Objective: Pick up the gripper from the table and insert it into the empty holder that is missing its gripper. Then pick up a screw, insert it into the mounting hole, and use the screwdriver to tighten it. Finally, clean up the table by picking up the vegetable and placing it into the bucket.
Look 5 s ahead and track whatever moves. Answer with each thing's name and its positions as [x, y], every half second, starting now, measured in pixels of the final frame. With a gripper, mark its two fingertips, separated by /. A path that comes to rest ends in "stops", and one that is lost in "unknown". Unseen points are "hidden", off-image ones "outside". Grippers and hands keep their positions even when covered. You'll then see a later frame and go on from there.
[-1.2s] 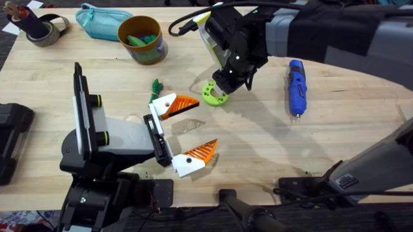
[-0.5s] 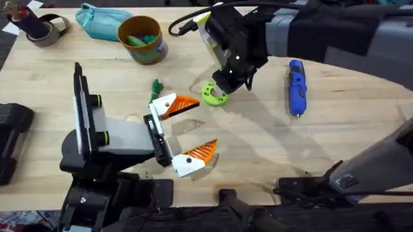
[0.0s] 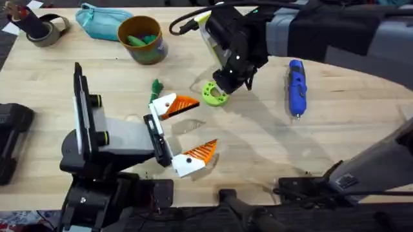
right gripper: [219, 94]/[221, 92] [212, 101]/[220, 92] [214, 99]/[220, 93] [216, 99]/[220, 94] [217, 99]/[221, 96] [219, 99]/[221, 96] stops

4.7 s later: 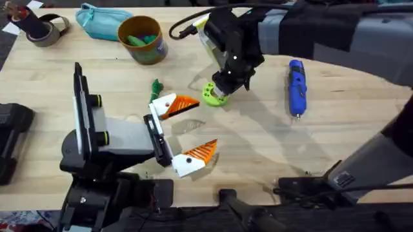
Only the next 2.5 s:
right gripper: [219, 97]/[221, 94] [218, 95]/[221, 93] [219, 92]/[222, 90] [220, 88]/[223, 86] [229, 65]/[232, 64] [241, 36]/[244, 35]

